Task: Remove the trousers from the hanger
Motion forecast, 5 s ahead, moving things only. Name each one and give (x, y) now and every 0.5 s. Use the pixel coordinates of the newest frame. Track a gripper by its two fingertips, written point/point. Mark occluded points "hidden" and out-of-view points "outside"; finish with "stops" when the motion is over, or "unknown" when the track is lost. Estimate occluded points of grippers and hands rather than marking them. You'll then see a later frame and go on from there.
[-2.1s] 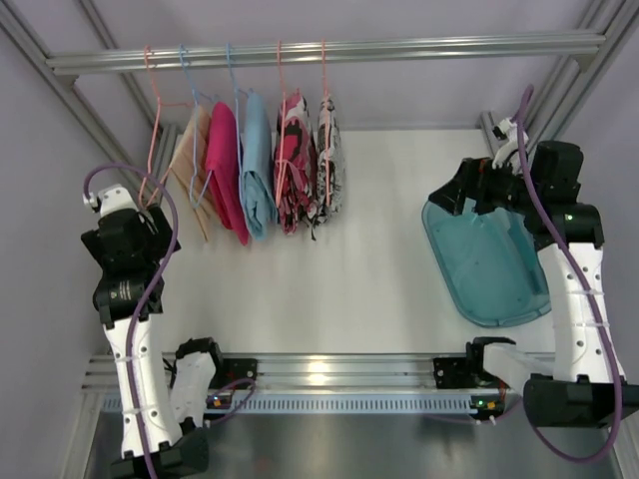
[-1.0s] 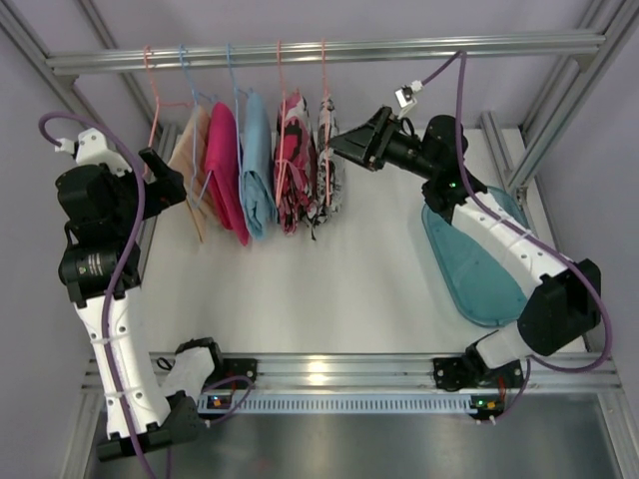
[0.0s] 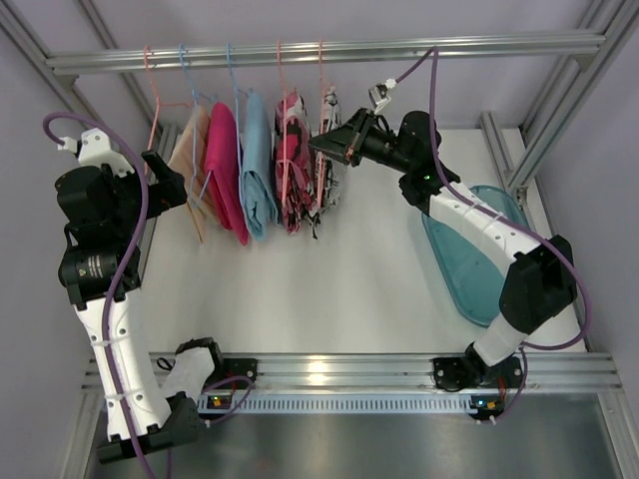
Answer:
black and white printed trousers: (327, 153) (329, 124) (330, 157) (345, 155) (350, 150) (349, 150) (351, 152) (355, 171) (357, 165) (359, 161) (365, 159)
pink wire hanger: (321, 126) (320, 102) (335, 139) (354, 152) (360, 150) (360, 152) (363, 152) (367, 153) stops
robot's left gripper: (138, 189)/(179, 178) (138, 185)/(180, 174) (176, 162)/(210, 162) (236, 125)/(260, 133) (348, 133)/(360, 143) (378, 132)/(380, 132) (381, 137)/(381, 137) (386, 132)/(386, 132) (390, 128)/(390, 128) stops
robot's right gripper: (307, 142)/(307, 142) (305, 122)/(305, 122) (322, 161)/(322, 161) (343, 175)/(343, 175) (347, 174)/(347, 174) (347, 175)/(347, 175) (374, 168)/(386, 156) (392, 211)/(419, 187) (373, 198)/(393, 178) (368, 175)/(385, 158) (377, 152)/(377, 152)

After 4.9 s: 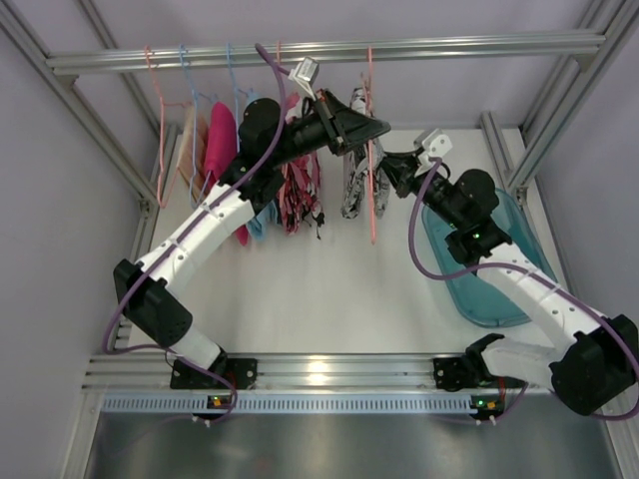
black and white printed trousers: (364, 158) (365, 168) (383, 170) (426, 169) (501, 204) (521, 250) (491, 251) (468, 251) stops
pink wire hanger: (370, 146) (362, 162) (360, 184) (359, 198) (362, 203) (364, 199) (361, 199) (356, 200) (360, 193) (369, 188) (368, 180)
robot's left gripper: (389, 126)/(389, 125) (381, 143)/(381, 143) (377, 163)/(377, 163) (372, 188)/(372, 188) (378, 198)/(378, 198) (382, 195)/(382, 195) (378, 199)/(378, 199) (373, 198)/(373, 198) (378, 184)/(378, 185) (386, 174)/(386, 174) (386, 169)/(386, 169)
robot's right gripper: (377, 154)/(378, 154) (385, 147)/(385, 147) (406, 131)/(406, 131) (462, 102)/(462, 102) (556, 137)/(556, 137) (564, 212)/(564, 212) (500, 210)/(500, 210) (469, 188)/(503, 188) (431, 192)/(454, 181) (371, 220)/(381, 210) (365, 212)/(365, 212)

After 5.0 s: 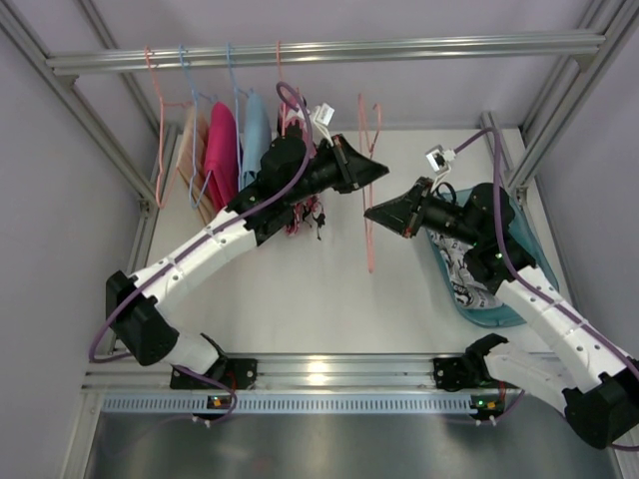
pink wire hanger: (368, 180) (362, 165) (355, 150) (348, 131) (347, 122) (334, 104) (334, 120) stops
robot's left gripper: (386, 169)/(386, 169) (359, 160)/(386, 164) (319, 157)/(351, 177) (245, 131)/(284, 145) (212, 134)/(249, 140) (216, 135)/(250, 138) (221, 136)/(255, 139) (248, 134)/(276, 139) (266, 122)/(286, 123) (282, 128)/(297, 127) (296, 133)/(304, 131)
robot's right gripper: (365, 212)/(365, 212) (364, 206)/(364, 206) (357, 181)/(357, 181) (344, 156)/(344, 156) (342, 147)/(342, 147) (326, 129)/(326, 129) (327, 145)/(327, 145) (343, 143)/(357, 155) (379, 142)/(396, 149) (386, 146)/(404, 153) (386, 150)/(404, 158)

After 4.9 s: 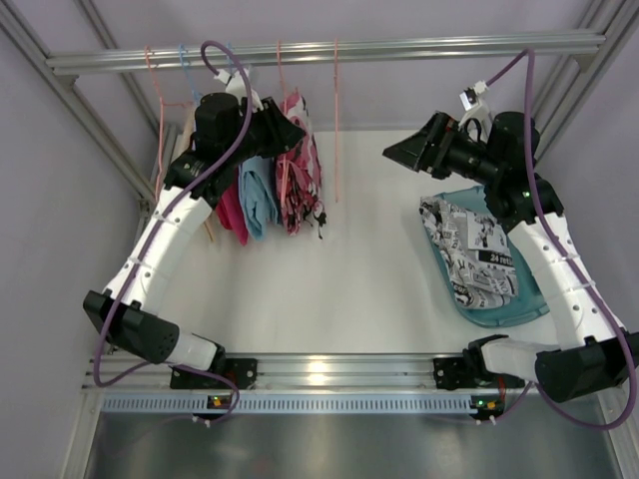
pink camouflage trousers: (300, 165) (311, 166) (311, 162) (308, 169) (324, 179) (321, 172) (322, 156) (304, 150) (309, 163) (310, 168) (309, 162)
pink wire hanger: (285, 126) (294, 124) (296, 120) (301, 126) (316, 126) (321, 126) (321, 115) (304, 120) (301, 141) stops
robot's left gripper: (294, 133)/(303, 132) (303, 131)/(304, 131) (303, 121)/(304, 121) (314, 129)/(315, 128) (332, 127)/(337, 122) (338, 127)/(338, 126) (336, 115)/(336, 114) (321, 120)/(322, 120) (318, 148)/(319, 148) stops
robot's right gripper: (386, 150)/(404, 158) (389, 151)/(406, 159) (388, 154)/(405, 162) (389, 152)/(405, 160) (388, 153)/(405, 160) (388, 153)/(405, 161) (388, 155)/(404, 163) (388, 158)/(404, 162) (367, 182)/(388, 163) (309, 211)/(331, 178) (308, 183)/(326, 164)

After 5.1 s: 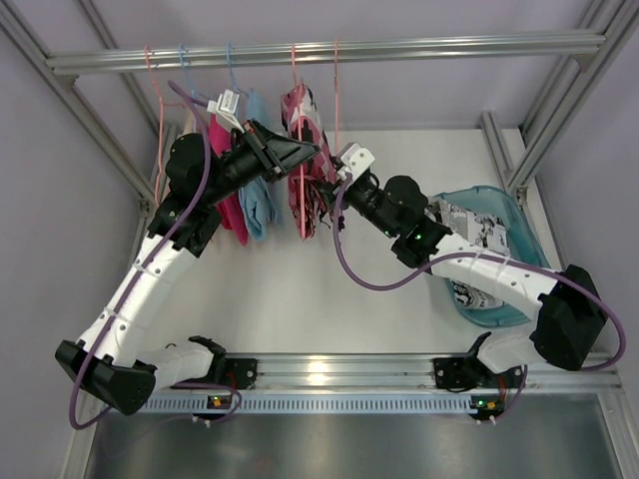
pink camouflage trousers: (309, 161) (305, 157) (314, 151) (316, 152) (309, 158) (303, 159) (304, 157) (305, 158) (319, 173) (321, 177) (326, 166)
pink wire hanger: (300, 142) (298, 139) (297, 141) (297, 138) (300, 135) (302, 133) (301, 133) (297, 132) (294, 151) (288, 163) (285, 178)
robot's left gripper: (318, 147)/(318, 147) (316, 145)/(317, 144) (315, 145)/(316, 144) (316, 143)/(316, 142) (319, 138)/(319, 138) (321, 135)/(322, 135) (319, 133)/(319, 132) (314, 133)/(315, 132) (309, 155)/(309, 154) (301, 164)/(302, 163) (298, 185)/(299, 184)
robot's right gripper: (311, 176)/(329, 159) (304, 169)/(328, 147) (319, 148)/(319, 148) (324, 148)/(324, 148) (306, 160)/(320, 146) (298, 160)/(318, 141) (307, 147)/(312, 144) (308, 146)/(309, 146) (323, 144)/(323, 143) (331, 138)/(331, 138) (330, 121)/(331, 120)

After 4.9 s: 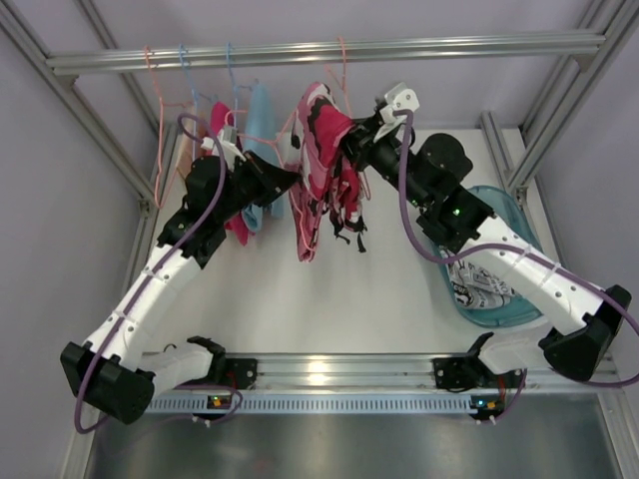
pink camouflage trousers: (326, 168) (327, 162) (361, 191) (455, 216) (534, 249) (525, 275) (500, 260) (488, 247) (480, 246) stops
pink wire hanger: (285, 175) (288, 189) (287, 194) (294, 198) (300, 200) (302, 200) (298, 202) (296, 201) (286, 176) (284, 147) (293, 120)
robot's left gripper: (298, 177)/(299, 176) (297, 201)/(298, 201) (296, 204)/(297, 203) (301, 209)/(302, 209) (305, 210)/(307, 210) (306, 210)/(307, 210) (301, 216)/(302, 216) (295, 214)/(297, 214) (288, 192)/(289, 192) (285, 160)/(287, 161) (297, 130)/(298, 130)
robot's right gripper: (330, 123)/(330, 122) (337, 116)/(337, 115) (389, 135)/(389, 135) (499, 153)/(499, 152) (610, 211)/(610, 211) (580, 228)/(581, 228) (516, 200)/(516, 200) (472, 192)/(499, 195) (477, 158)/(519, 159) (473, 163)/(514, 164) (471, 164)/(512, 166)

